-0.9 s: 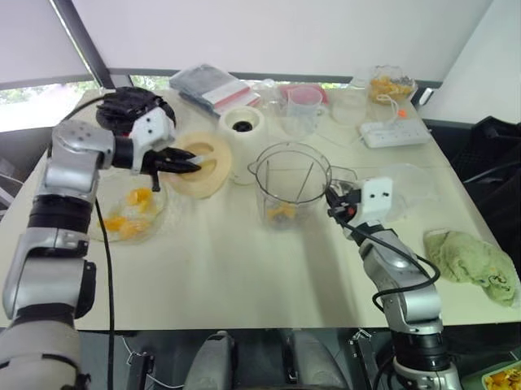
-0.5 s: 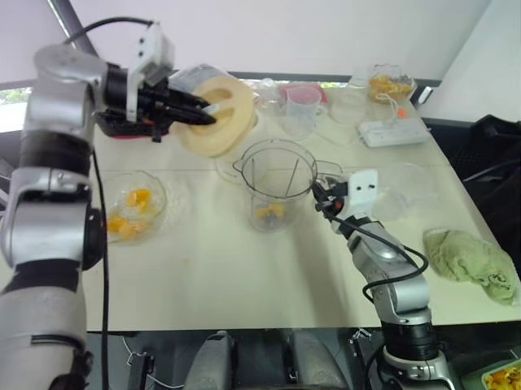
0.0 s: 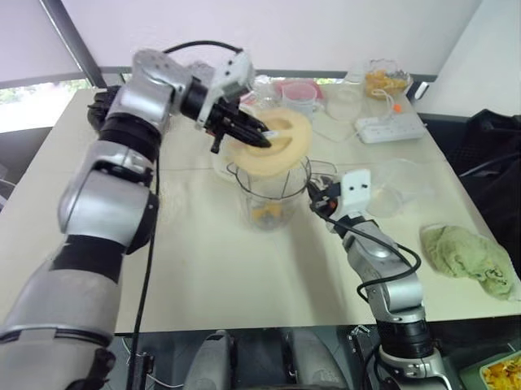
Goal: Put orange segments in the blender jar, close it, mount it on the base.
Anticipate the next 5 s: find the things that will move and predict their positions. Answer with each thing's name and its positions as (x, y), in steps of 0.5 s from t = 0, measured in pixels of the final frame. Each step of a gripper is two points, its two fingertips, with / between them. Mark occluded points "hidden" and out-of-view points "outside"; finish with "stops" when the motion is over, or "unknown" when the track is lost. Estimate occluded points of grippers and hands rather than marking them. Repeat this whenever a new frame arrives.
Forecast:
cream blender lid: (270, 142) (278, 155) (271, 167) (268, 173) (270, 176) (270, 175) (276, 175) (273, 173) (269, 174) (267, 174) (282, 119)
clear blender jar: (273, 186) (273, 186) (273, 186) (270, 188) (273, 190) (274, 191) (276, 192) (275, 192) (272, 190) (269, 190) (280, 145)
left gripper: (271, 145)/(269, 131) (278, 158)/(278, 144) (272, 169)/(274, 155) (269, 177)/(270, 164) (272, 179)/(273, 166) (274, 179)/(273, 166) (279, 177)/(276, 162) (277, 178)/(275, 157) (281, 120)/(275, 112) (246, 91)/(227, 80) (220, 201)/(206, 183)
right gripper: (309, 183)/(317, 179) (309, 182)/(317, 178) (309, 183)/(317, 179) (308, 184)/(316, 180) (309, 186)/(318, 182) (309, 187)/(317, 183) (312, 187)/(320, 183) (309, 186)/(317, 182) (308, 185)/(316, 181) (306, 183)/(314, 179) (321, 136)/(330, 132)

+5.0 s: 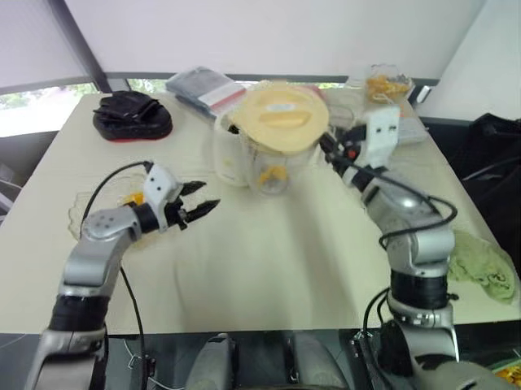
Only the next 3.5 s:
cream blender lid: (282, 119) (278, 7) (223, 11) (220, 26) (218, 37) (216, 42) (211, 43) (216, 43)
clear blender jar: (280, 145) (280, 67) (231, 67) (228, 76) (225, 83) (222, 87) (220, 87) (225, 87)
left gripper: (220, 201)/(206, 183) (221, 210)/(205, 196) (212, 206)/(192, 194) (210, 206)/(190, 194) (210, 207)/(190, 195) (210, 206)/(191, 194) (215, 202)/(195, 188) (215, 194)/(195, 182)
right gripper: (321, 136)/(330, 132) (327, 32)/(336, 27) (271, 35)/(281, 31) (266, 55)/(274, 51) (260, 70)/(269, 65) (258, 76)/(267, 71) (256, 113)/(280, 108) (266, 149)/(291, 143)

